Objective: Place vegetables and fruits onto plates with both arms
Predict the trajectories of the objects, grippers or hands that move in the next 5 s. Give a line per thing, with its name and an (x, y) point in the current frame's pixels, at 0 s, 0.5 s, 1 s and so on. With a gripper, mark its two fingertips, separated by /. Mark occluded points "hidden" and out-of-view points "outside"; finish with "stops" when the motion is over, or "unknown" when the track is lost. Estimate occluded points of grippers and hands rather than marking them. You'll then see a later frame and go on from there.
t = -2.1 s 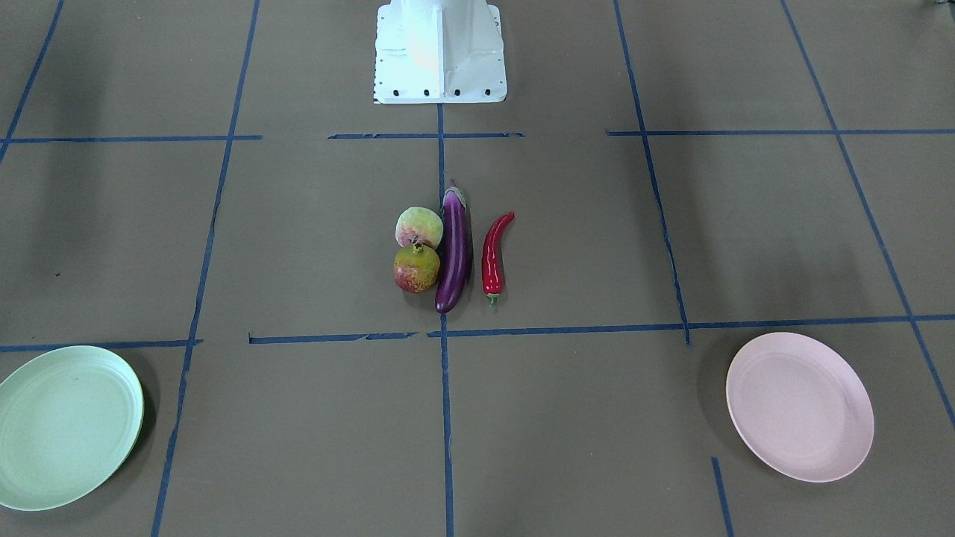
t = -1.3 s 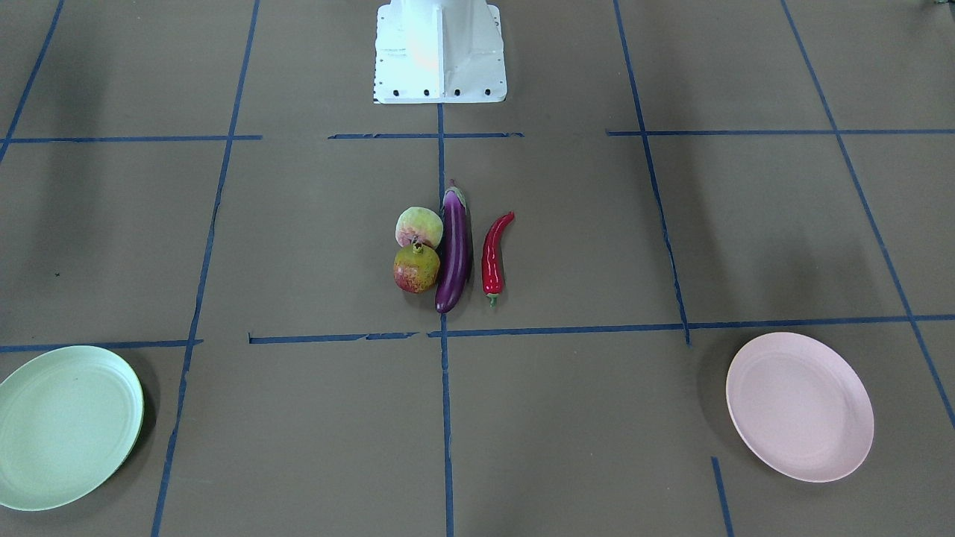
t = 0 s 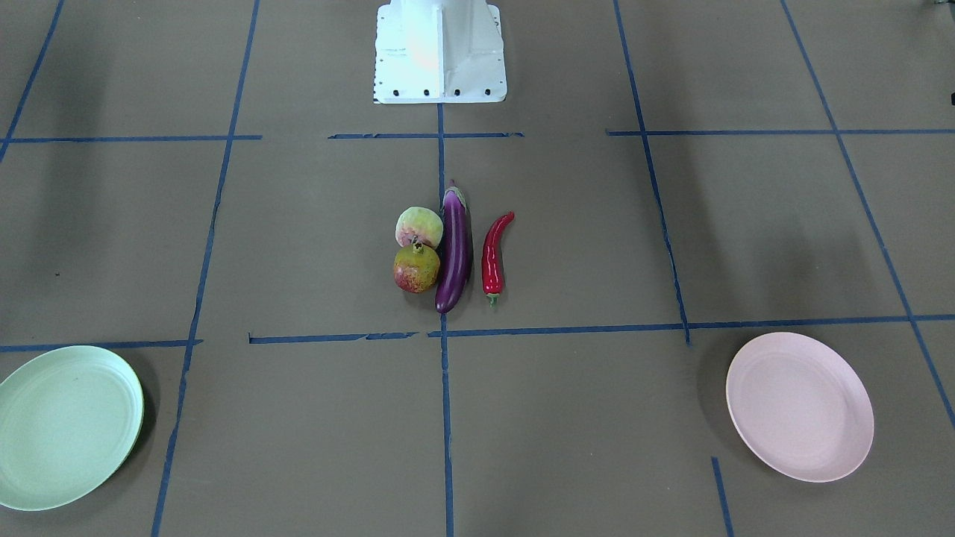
red-green pomegranate: (416, 268) (416, 268) (416, 268) (416, 268) (416, 268) (416, 268) (416, 268) (416, 268) (403, 274) (341, 301) (144, 362)
robot's left gripper: outside/(949, 103) outside/(949, 103) outside/(945, 103) outside/(944, 102) outside/(944, 103) outside/(944, 103) outside/(944, 103) outside/(943, 103) outside/(943, 103) outside/(940, 108) (930, 168)/(881, 146)
robot's right gripper: outside outside (68, 164)/(4, 175) (245, 171)/(182, 178) (383, 204)/(322, 205) (438, 257)/(380, 255) (447, 269)/(392, 268) (443, 270)/(390, 270) (441, 273)/(397, 273) (370, 302)/(322, 299) (175, 367)/(115, 364)

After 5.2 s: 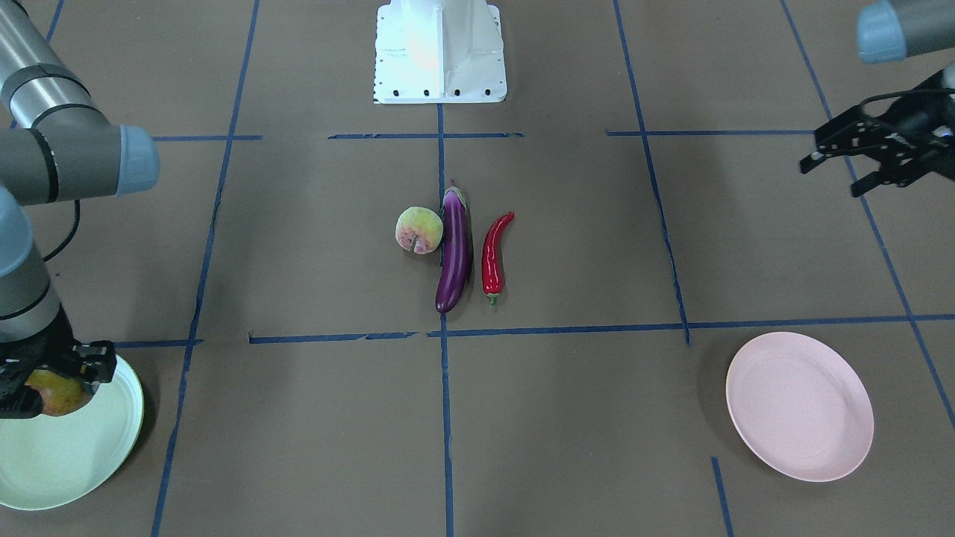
red-green pomegranate: (54, 389) (45, 388) (37, 386) (37, 382) stops
red chili pepper: (494, 257) (494, 257) (494, 257) (498, 259) (502, 261) (549, 294) (657, 341) (796, 394) (805, 410) (788, 418) (788, 418)
robot's left gripper: (850, 193)/(802, 172) (643, 246)/(591, 231) (539, 271)/(488, 260) (515, 269)/(473, 261) (507, 276)/(486, 273) (531, 303)/(513, 300) (687, 369)/(669, 372) (814, 410)/(796, 415) (868, 432)/(827, 440) (876, 420)/(817, 433) (867, 414)/(808, 428)
robot's right gripper: (94, 388)/(29, 385) (47, 405)/outside (28, 388)/outside (13, 351)/outside (14, 337)/outside (54, 302)/outside (257, 223)/(199, 228) (386, 167)/(332, 171) (424, 187)/(371, 186) (445, 222)/(393, 217) (444, 236)/(393, 229)

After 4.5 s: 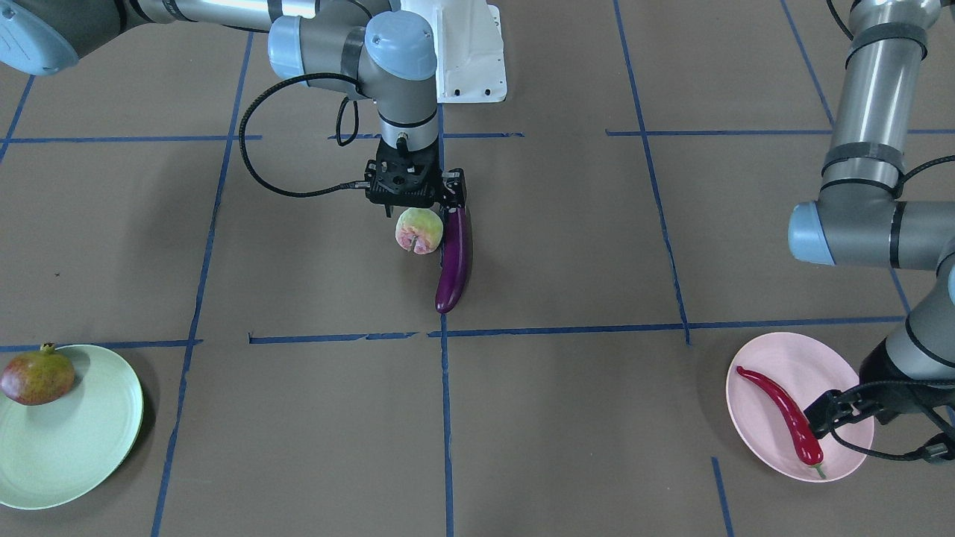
pale green-pink peach: (419, 230) (419, 230) (419, 230) (381, 248) (319, 278) (230, 339) (135, 407) (53, 465) stops
purple eggplant: (454, 249) (454, 249) (454, 249) (454, 249) (454, 249) (454, 249) (454, 249) (454, 249) (458, 252) (468, 255) (595, 303)
robot's left gripper: (877, 420)/(817, 433) (867, 415)/(809, 428) (859, 411)/(802, 426) (766, 389)/(715, 406) (618, 338)/(565, 343) (554, 306)/(501, 303) (502, 280)/(449, 270) (476, 273)/(425, 262) (472, 277)/(426, 267) (472, 282)/(451, 278) (592, 323)/(570, 323)
robot's right gripper: (445, 222)/(393, 216) (444, 235)/(393, 229) (444, 236)/(395, 230) (439, 235)/(397, 230) (356, 275)/(308, 269) (200, 380)/(145, 367) (106, 449)/(51, 433) (55, 464)/outside (3, 462)/outside outside (25, 326)/outside

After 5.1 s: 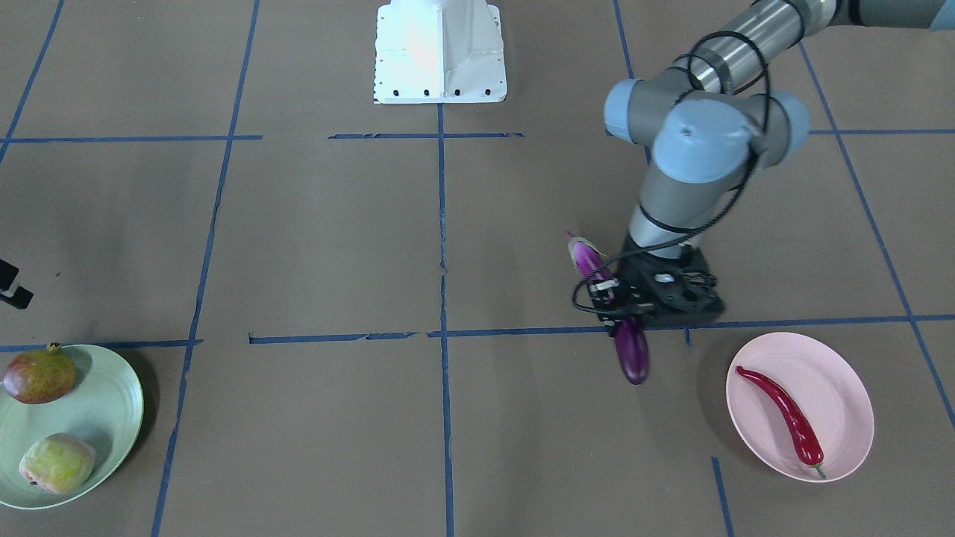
purple eggplant: (615, 310) (790, 369) (838, 396) (836, 399) (823, 391) (817, 392) (812, 393) stops
robot's left gripper: (626, 331)/(603, 333) (826, 388)/(804, 394) (884, 423)/(864, 431) (846, 415)/(826, 422) (861, 407)/(811, 421) (874, 373)/(824, 380) (905, 255)/(858, 247) outside/(923, 167) outside outside outside
robot's right gripper: (25, 307)/outside (11, 232)/outside (10, 225)/outside (10, 225)/outside (11, 226)/outside outside outside outside outside outside outside

